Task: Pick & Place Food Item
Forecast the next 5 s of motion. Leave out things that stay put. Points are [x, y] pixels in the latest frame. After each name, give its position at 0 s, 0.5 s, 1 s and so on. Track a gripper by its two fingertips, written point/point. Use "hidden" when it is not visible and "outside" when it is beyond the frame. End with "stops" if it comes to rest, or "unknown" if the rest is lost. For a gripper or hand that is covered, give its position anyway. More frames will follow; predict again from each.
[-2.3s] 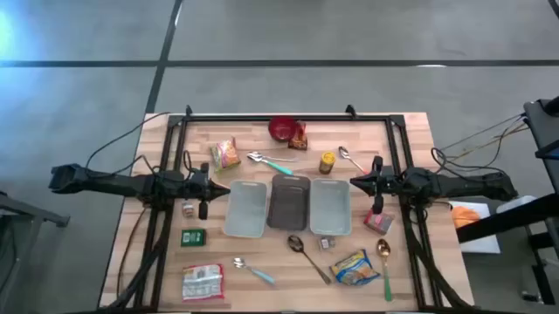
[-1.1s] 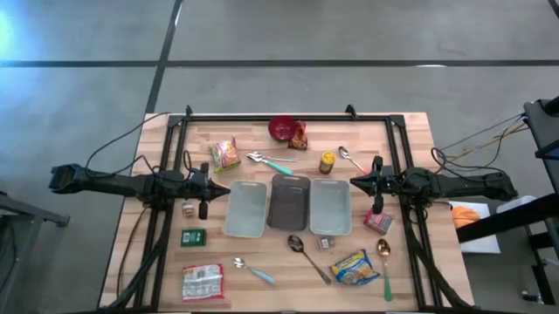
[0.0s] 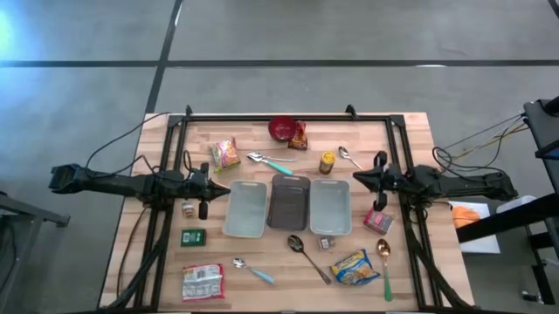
robot's left gripper: [231, 192]/[231, 193] [231, 192]/[231, 193] [231, 182]/[231, 183] [223, 166]/[223, 166] [215, 153]/[215, 153] [224, 152]/[224, 152] [222, 154]/[223, 155] stops
robot's right gripper: [352, 175]/[352, 174] [356, 171]/[356, 170] [356, 168]/[356, 167] [348, 162]/[348, 161] [345, 146]/[345, 145] [339, 151]/[340, 150] [323, 161]/[327, 154] [322, 157]/[330, 144] [321, 158]/[330, 147] [322, 163]/[330, 152] [326, 164]/[334, 153]

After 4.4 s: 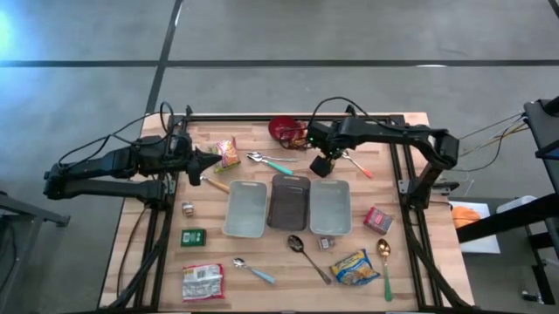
yellow-lidded spice jar: [327, 162] [327, 162] [328, 161] [329, 160] [337, 160] [337, 181] [337, 193] stops
robot's right gripper: [322, 163]/[330, 152] [325, 163]/[334, 152] [327, 164]/[334, 155] [329, 163]/[337, 154] [336, 164]/[343, 154] [339, 187]/[341, 173] [340, 197]/[343, 184] [338, 201]/[340, 189] [336, 204]/[340, 186] [330, 181]/[338, 163] [348, 161]/[360, 148]

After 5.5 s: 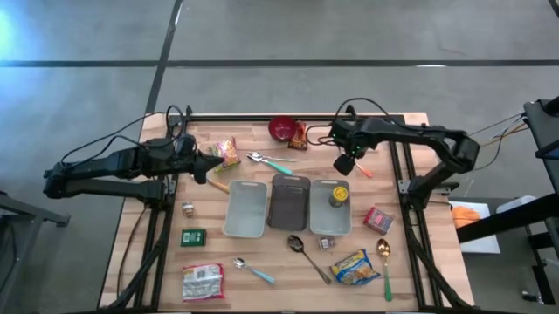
orange-handled spoon: [355, 162] [355, 162] [355, 162] [355, 162] [353, 163] [350, 160] [347, 155] [329, 152] [305, 167] [286, 166] [268, 162]
robot's left gripper: [224, 160]/[224, 160] [224, 160]/[224, 160] [224, 160]/[224, 161] [224, 161]/[224, 161] [224, 161]/[224, 161] [225, 162]/[225, 162] [226, 161]/[227, 161] [242, 156]/[242, 156] [253, 160]/[253, 160] [254, 158]/[257, 157] [255, 155]/[259, 158]
robot's right gripper: [347, 162]/[354, 154] [348, 165]/[353, 159] [347, 164]/[353, 158] [348, 166]/[355, 161] [352, 170]/[355, 167] [353, 167]/[353, 166] [348, 157]/[349, 157] [324, 156]/[324, 156] [303, 171]/[303, 171] [279, 172]/[279, 172] [262, 166]/[262, 166]

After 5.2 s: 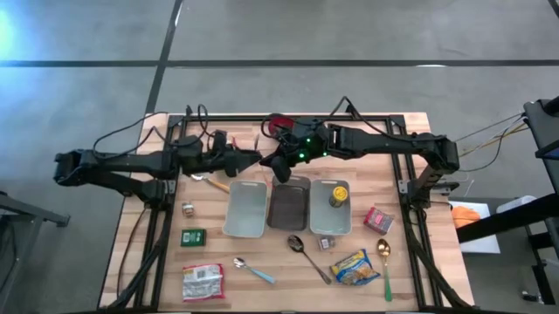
orange-handled spoon: [261, 160] [261, 161] [261, 162] [254, 176] [248, 190] [247, 201] [247, 212] [246, 217] [246, 218] [244, 215] [246, 213]
robot's left gripper: [261, 154]/[263, 158] [266, 158]/[267, 159] [267, 163]/[267, 163] [261, 172]/[262, 172] [247, 195]/[247, 195] [240, 201]/[240, 201] [248, 207]/[248, 207] [247, 212]/[247, 212] [245, 211]/[245, 211] [243, 210]/[244, 210] [244, 212]/[249, 210]
robot's right gripper: [260, 164]/[260, 164] [260, 164]/[260, 164] [260, 168]/[260, 168] [262, 181]/[265, 171] [287, 170]/[293, 158] [305, 155]/[312, 143] [310, 157]/[318, 144] [314, 159]/[321, 146] stops

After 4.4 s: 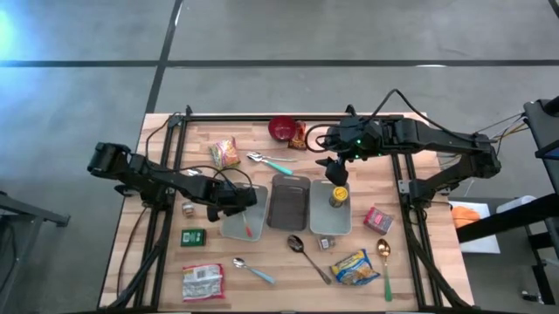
robot's left gripper: [244, 210]/[244, 210] [243, 212]/[248, 210] [245, 212]/[255, 209] [244, 210]/[255, 206] [240, 199]/[247, 199] [210, 177]/[216, 178] [212, 173]/[218, 171] [217, 173]/[222, 170] [218, 174]/[223, 172] [214, 169]/[219, 168] [215, 168]/[217, 167]
robot's right gripper: [316, 163]/[321, 147] [316, 163]/[321, 147] [317, 163]/[322, 148] [320, 162]/[326, 146] [325, 157]/[332, 143] [324, 154]/[333, 142] [323, 154]/[333, 144] stops

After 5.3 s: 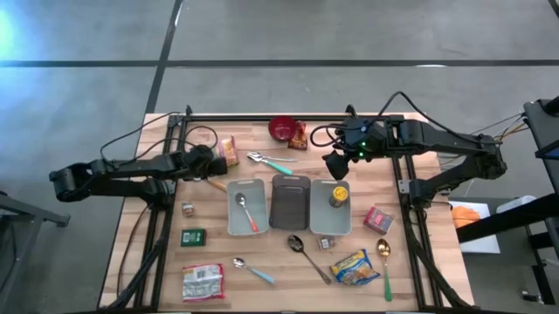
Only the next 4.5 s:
pink and green snack bag: [226, 153] [235, 152] [243, 145] [255, 148] [270, 160] [289, 180] [293, 188] stops
robot's left gripper: [218, 171]/[218, 171] [232, 156]/[232, 156] [237, 142]/[237, 142] [248, 140]/[248, 140] [264, 157]/[264, 157] [281, 175]/[281, 175] [286, 184]/[286, 184] stops

